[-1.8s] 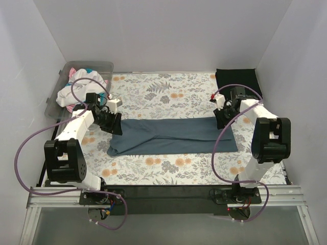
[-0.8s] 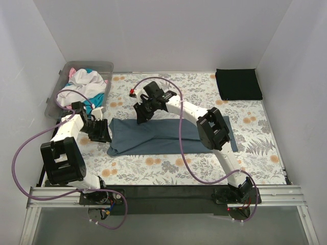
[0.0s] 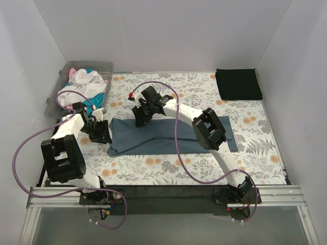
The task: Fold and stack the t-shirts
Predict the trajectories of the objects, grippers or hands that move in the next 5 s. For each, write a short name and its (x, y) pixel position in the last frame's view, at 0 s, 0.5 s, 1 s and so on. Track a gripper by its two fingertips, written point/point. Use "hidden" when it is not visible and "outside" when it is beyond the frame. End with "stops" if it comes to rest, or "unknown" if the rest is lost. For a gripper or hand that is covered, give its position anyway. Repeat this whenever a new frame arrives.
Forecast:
robot's left gripper: (107, 143)/(112, 142) (107, 143)/(112, 142) (109, 146)/(114, 145) (110, 142)/(114, 141) (111, 139)/(111, 139) (110, 142)/(111, 142) (111, 147)/(111, 148) (116, 156)/(117, 156) (121, 134)/(121, 134) (125, 125)/(126, 125) (122, 124)/(123, 124)
robot's right gripper: (137, 126)/(139, 123) (137, 127)/(140, 125) (138, 126)/(139, 126) (139, 127)/(139, 127) (140, 128)/(140, 128) (145, 136)/(145, 136) (147, 148)/(147, 148) (151, 150)/(151, 150) (155, 144)/(155, 144) (157, 138)/(157, 138) (156, 134)/(156, 134)

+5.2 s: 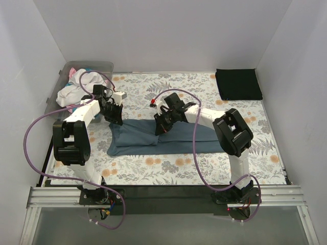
slate blue t-shirt: (172, 136) (172, 136) (172, 136) (172, 136) (172, 136) (172, 136) (172, 135) (177, 120) (176, 121) (175, 128) (173, 131)
robot's left gripper: (122, 124)/(122, 124) (120, 123)/(121, 123) (117, 119)/(122, 120) (121, 133)/(125, 133) (121, 137)/(124, 137) (130, 127)/(134, 128) (130, 138)/(134, 139) (136, 98)/(142, 100) (128, 93)/(140, 95) (134, 106)/(135, 106) (143, 111)/(143, 111)
robot's right gripper: (156, 134)/(156, 134) (156, 129)/(156, 129) (153, 127)/(156, 124) (149, 140)/(150, 138) (153, 143)/(155, 141) (192, 133)/(200, 124) (209, 135)/(217, 127) (211, 136)/(216, 130) (210, 144)/(210, 144) (181, 165)/(181, 165) (188, 146)/(188, 146)

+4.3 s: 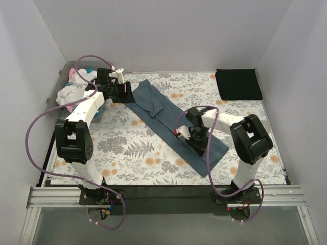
slate blue t-shirt: (176, 127) (174, 129) (172, 130) (176, 124) (171, 128) (169, 130) (169, 129) (169, 124) (168, 118) stops
robot's left gripper: (128, 102)/(135, 101) (141, 108)/(142, 108) (144, 106)/(145, 106) (154, 94)/(155, 94) (143, 90)/(144, 90) (150, 112)/(150, 112) (155, 120)/(156, 120) (154, 111)/(154, 111) (149, 109)/(152, 109) (135, 104)/(143, 117) (148, 162)/(148, 172)
robot's right gripper: (200, 156)/(200, 156) (180, 145)/(180, 145) (191, 147)/(191, 147) (189, 154)/(189, 154) (174, 169)/(174, 169) (171, 128)/(171, 128) (173, 120)/(173, 120) (172, 111)/(172, 111) (175, 103)/(175, 103) (185, 115)/(189, 101) (188, 166)/(186, 157)

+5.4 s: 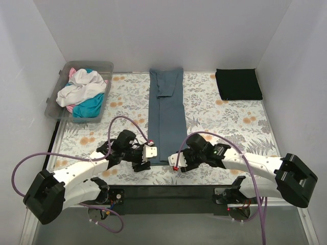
slate blue t-shirt: (168, 117) (168, 117) (167, 119) (166, 121) (166, 121) (166, 121) (166, 121) (166, 117) (166, 113) (166, 109) (165, 108)
robot's left gripper: (151, 158)/(151, 169) (150, 160)/(151, 168) (149, 165)/(149, 167) (148, 166)/(148, 168) (148, 167)/(148, 168) (148, 167)/(148, 168) (148, 167)/(148, 168) (148, 168)/(148, 169) (147, 135)/(148, 137) (147, 111)/(147, 112) (144, 102)/(147, 109)
robot's right gripper: (185, 165)/(182, 156) (185, 165)/(183, 160) (185, 164)/(185, 164) (188, 170)/(186, 163) (186, 171)/(183, 163) (183, 169)/(182, 164) (179, 165)/(179, 165) (183, 167)/(183, 167) (182, 138)/(182, 138) (180, 114)/(180, 114) (180, 111)/(179, 102)

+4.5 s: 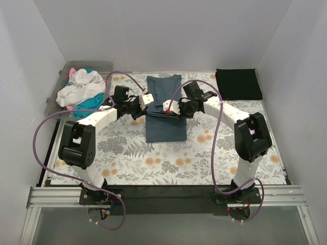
slate blue t-shirt: (166, 109) (165, 108) (165, 107) (165, 107) (165, 107) (164, 113) (162, 125) (161, 132) (160, 139) (159, 150) (159, 151)
robot's left gripper: (147, 112)/(147, 114) (145, 104)/(147, 109) (142, 108)/(145, 114) (149, 130)/(151, 139) (151, 134)/(152, 138) (150, 132)/(150, 133) (146, 145)/(146, 146) (142, 124)/(142, 125) (144, 119)/(145, 120) (143, 144)/(144, 145) (151, 135)/(152, 142)
robot's right gripper: (180, 116)/(180, 116) (179, 112)/(179, 103) (185, 119)/(185, 111) (183, 140)/(183, 134) (181, 136)/(181, 135) (182, 132)/(182, 132) (183, 142)/(183, 142) (179, 123)/(179, 123) (176, 118)/(176, 118) (177, 141)/(177, 141) (169, 125)/(170, 123)

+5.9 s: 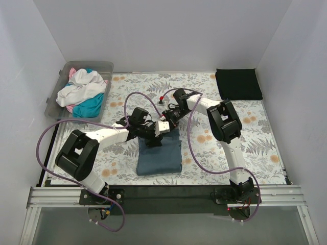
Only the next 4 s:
robot's left gripper: (161, 139)/(162, 145) (162, 142)/(162, 143) (159, 128)/(159, 129) (159, 130)/(159, 131) (159, 131)/(159, 132) (157, 124)/(158, 126) (157, 124)/(157, 126) (155, 127)/(156, 128) (157, 118)/(158, 123)
robot's right gripper: (162, 135)/(163, 134) (163, 138)/(163, 138) (163, 139)/(163, 139) (162, 133)/(162, 133) (161, 132)/(161, 132) (160, 140)/(160, 140) (160, 139)/(160, 139) (160, 132)/(162, 130) (166, 109)/(170, 105)

